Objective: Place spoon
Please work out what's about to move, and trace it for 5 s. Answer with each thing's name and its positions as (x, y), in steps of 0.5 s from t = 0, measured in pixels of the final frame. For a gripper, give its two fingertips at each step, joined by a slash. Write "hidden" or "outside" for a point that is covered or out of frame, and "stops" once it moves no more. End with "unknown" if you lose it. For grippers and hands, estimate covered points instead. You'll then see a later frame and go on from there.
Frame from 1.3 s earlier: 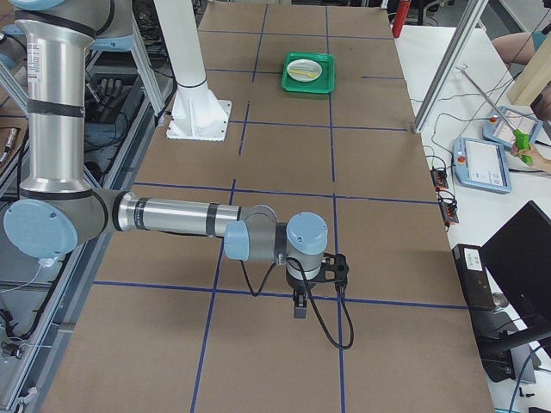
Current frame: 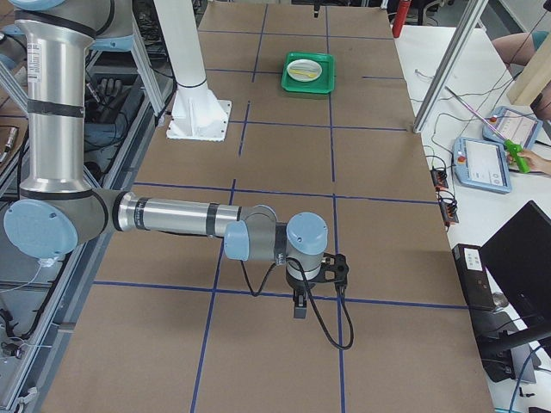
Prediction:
right gripper: (316, 18)/(316, 15) (315, 37)/(315, 34) (315, 55)/(315, 52) (314, 72)/(314, 69) (311, 74)/(311, 71) (307, 76)/(307, 73) (305, 77)/(305, 74) (305, 76)/(305, 73) stops

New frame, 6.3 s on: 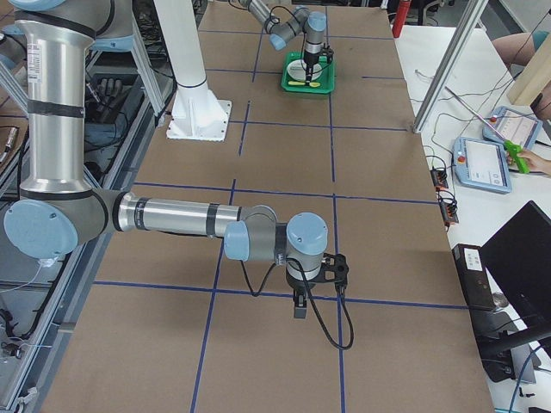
right gripper: (307, 84)/(307, 83) (308, 85)/(308, 83) (314, 78)/(314, 76) (327, 59)/(327, 57) (329, 52)/(329, 49) stops

